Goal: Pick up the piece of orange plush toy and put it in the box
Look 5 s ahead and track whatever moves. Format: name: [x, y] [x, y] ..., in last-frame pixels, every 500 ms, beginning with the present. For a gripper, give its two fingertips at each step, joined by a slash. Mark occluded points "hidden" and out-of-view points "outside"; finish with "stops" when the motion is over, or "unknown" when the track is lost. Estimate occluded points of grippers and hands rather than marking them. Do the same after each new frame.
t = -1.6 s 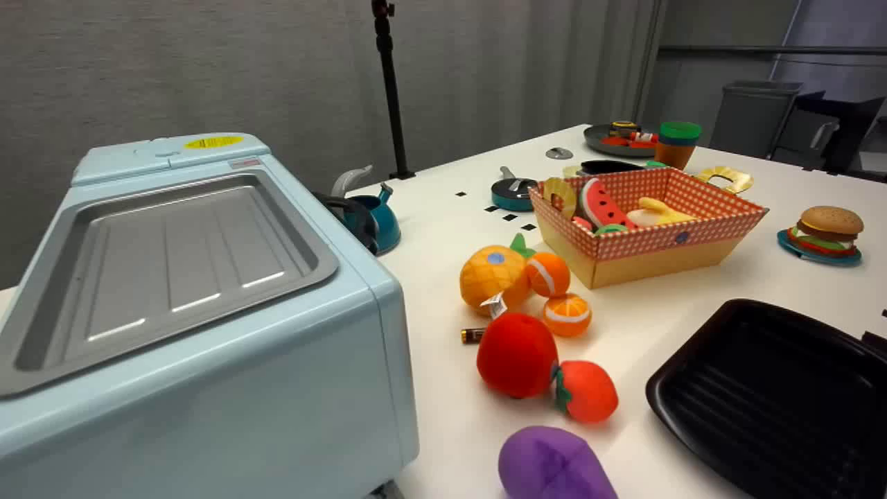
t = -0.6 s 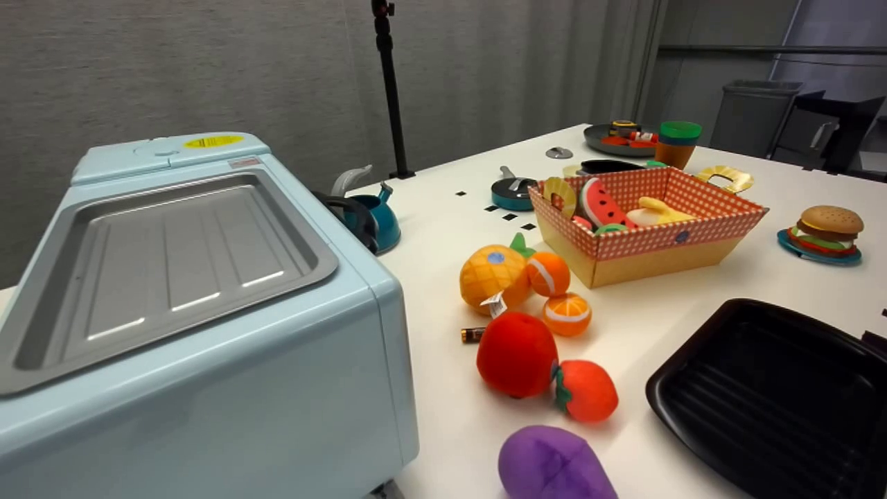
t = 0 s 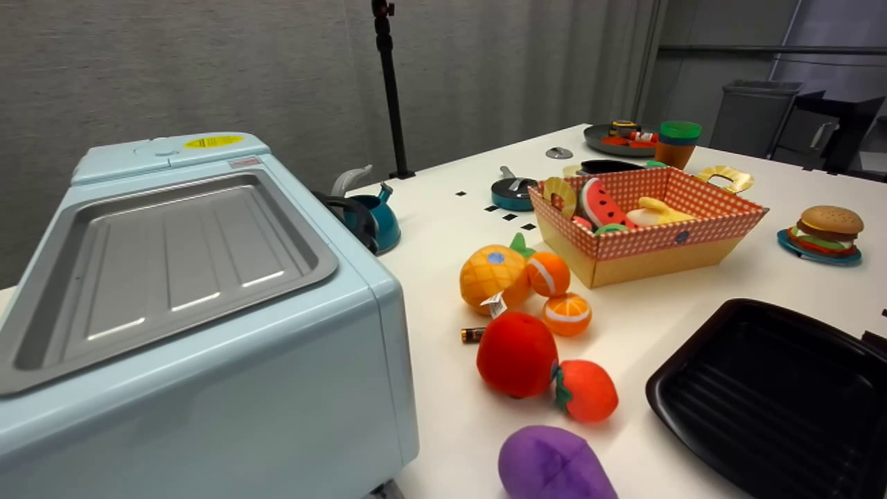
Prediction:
gripper: outside outside outside [822, 59]/[847, 75] [763, 78]/[784, 104] [764, 80]/[785, 106] [762, 88]/[784, 115] [708, 140]/[736, 172] [623, 170]/[644, 204] [568, 182]/[585, 218] [560, 198]/[578, 233]

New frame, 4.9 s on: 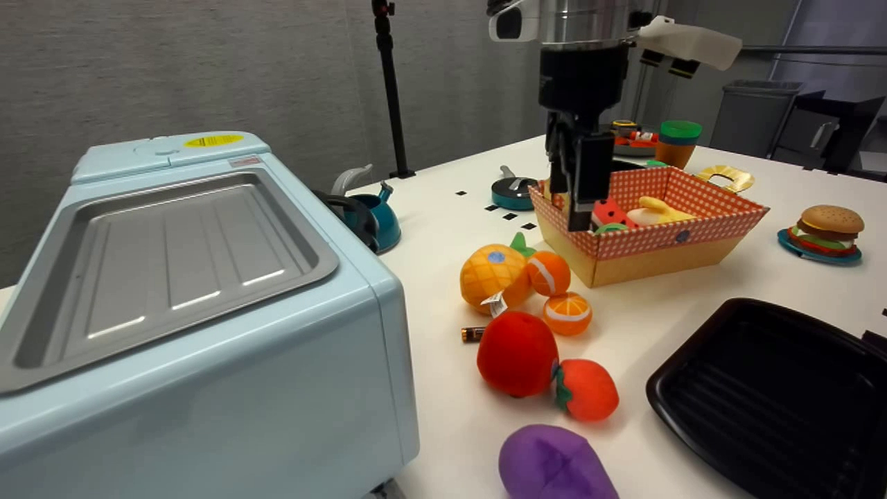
orange plush fruit piece: [547, 274] [547, 274] [547, 274] [550, 272] [556, 284] [556, 284] [556, 285] [556, 285] [554, 279] [542, 246] [523, 184]
plush pineapple: [498, 277] [498, 277] [498, 277] [498, 275] [499, 276] [499, 276] [500, 276] [500, 276] [500, 276] [491, 274] [473, 271]
gripper: [559, 193]/[577, 228] [554, 211]/[573, 244] [548, 236]/[566, 270] [550, 247]/[564, 278] [544, 261]/[553, 284] [543, 258]/[550, 279] [554, 250]/[565, 279] [559, 257]/[570, 286] [558, 271]/[564, 291] [542, 262]/[544, 270] [491, 189]/[491, 196]

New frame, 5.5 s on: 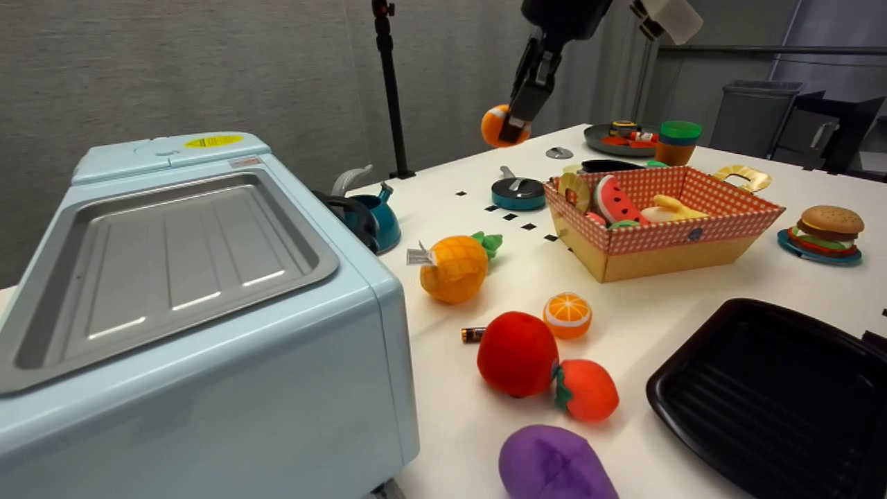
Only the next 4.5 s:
orange plush fruit piece: [504, 126] [567, 86] [610, 80] [615, 113] [596, 218] stops
gripper: [510, 128]/[509, 137] [571, 88]/[568, 95] [613, 86]/[608, 92] [627, 97]/[616, 108] [641, 84]/[620, 107] [638, 85]/[617, 108] stops

